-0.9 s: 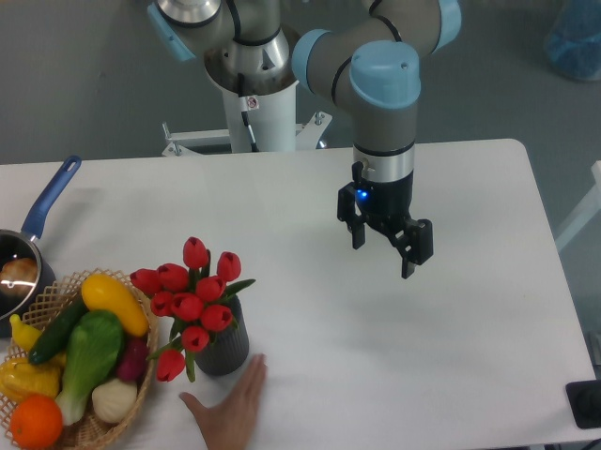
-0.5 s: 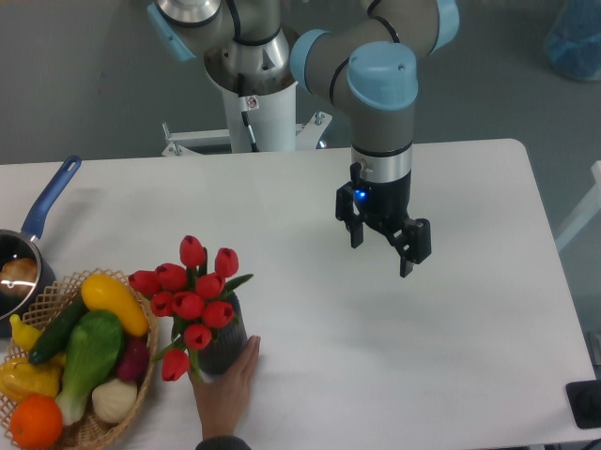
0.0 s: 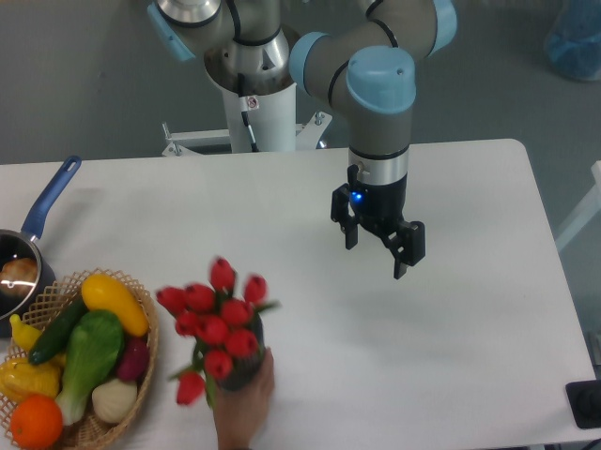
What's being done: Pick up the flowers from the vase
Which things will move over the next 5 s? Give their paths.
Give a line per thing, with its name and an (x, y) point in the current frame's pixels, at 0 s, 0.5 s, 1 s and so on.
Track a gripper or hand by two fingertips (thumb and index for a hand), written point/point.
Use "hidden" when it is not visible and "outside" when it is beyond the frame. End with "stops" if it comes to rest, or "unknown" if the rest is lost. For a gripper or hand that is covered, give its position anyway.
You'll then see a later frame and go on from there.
red tulip bouquet: (218, 329) (239, 358) (239, 358) (239, 358) (240, 359) (241, 362) (243, 365) (256, 348) (276, 320) (305, 282) (338, 245)
dark gray ribbed vase: (232, 347) (252, 370) stops
human hand: (209, 378)/(268, 348) (228, 409)/(292, 377) outside outside outside outside outside outside outside outside outside
gripper: (397, 274)/(353, 248) (376, 278)/(334, 250) (348, 305)/(301, 274) (312, 340)/(261, 304) (294, 359)/(243, 320) (275, 370)/(231, 332) (250, 353)/(250, 353) (261, 339)/(261, 339) (283, 306)/(283, 306) (302, 277)/(302, 277) (332, 239)/(332, 239)

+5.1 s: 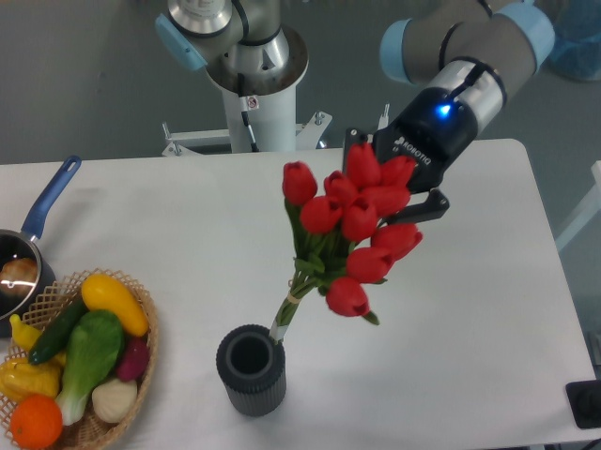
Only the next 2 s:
red tulip bouquet: (346, 236) (372, 234) (383, 260) (393, 285) (404, 310)
gripper: (340, 232)/(340, 232) (363, 230)/(363, 230) (405, 263)/(405, 263) (412, 277)/(412, 277) (412, 292)/(412, 292)

